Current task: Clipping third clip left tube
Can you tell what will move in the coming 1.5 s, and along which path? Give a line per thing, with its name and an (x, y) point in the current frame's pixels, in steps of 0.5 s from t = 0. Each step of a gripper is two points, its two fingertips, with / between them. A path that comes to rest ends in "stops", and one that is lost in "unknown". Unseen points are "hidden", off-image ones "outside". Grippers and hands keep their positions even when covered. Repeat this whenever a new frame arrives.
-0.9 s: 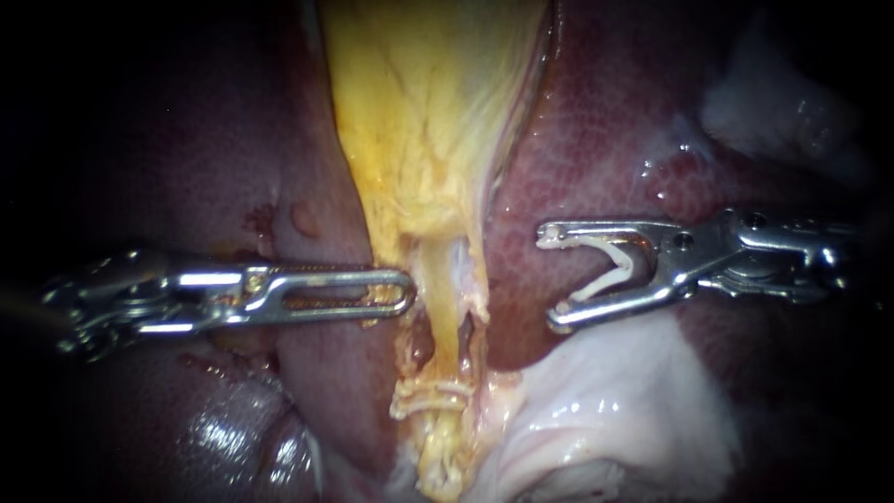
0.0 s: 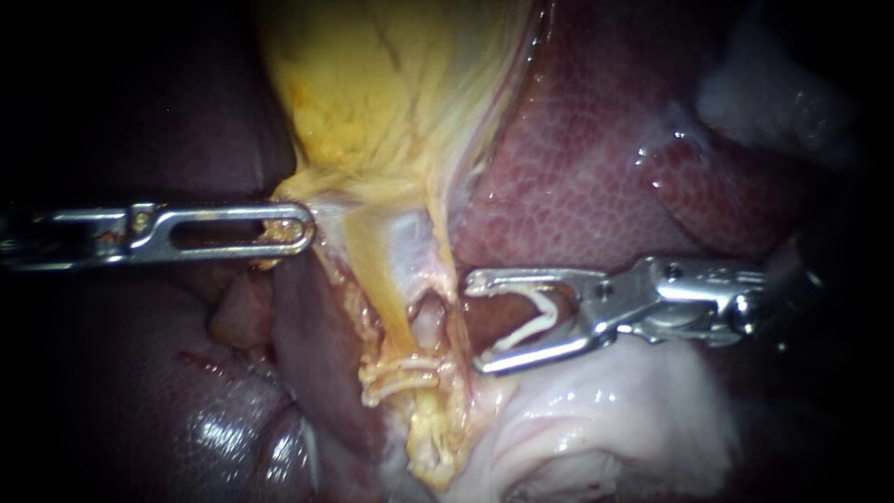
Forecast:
white surgical clip: (521, 316) (465, 342) (426, 351) (398, 358)
left gripper: (311, 225)/(310, 233) (313, 231)/(311, 239) (319, 236)/(317, 245) (326, 240)/(324, 249)
right gripper: (467, 282)/(476, 366) (415, 313)/(423, 387) (379, 319)/(384, 394) (345, 333)/(356, 402)

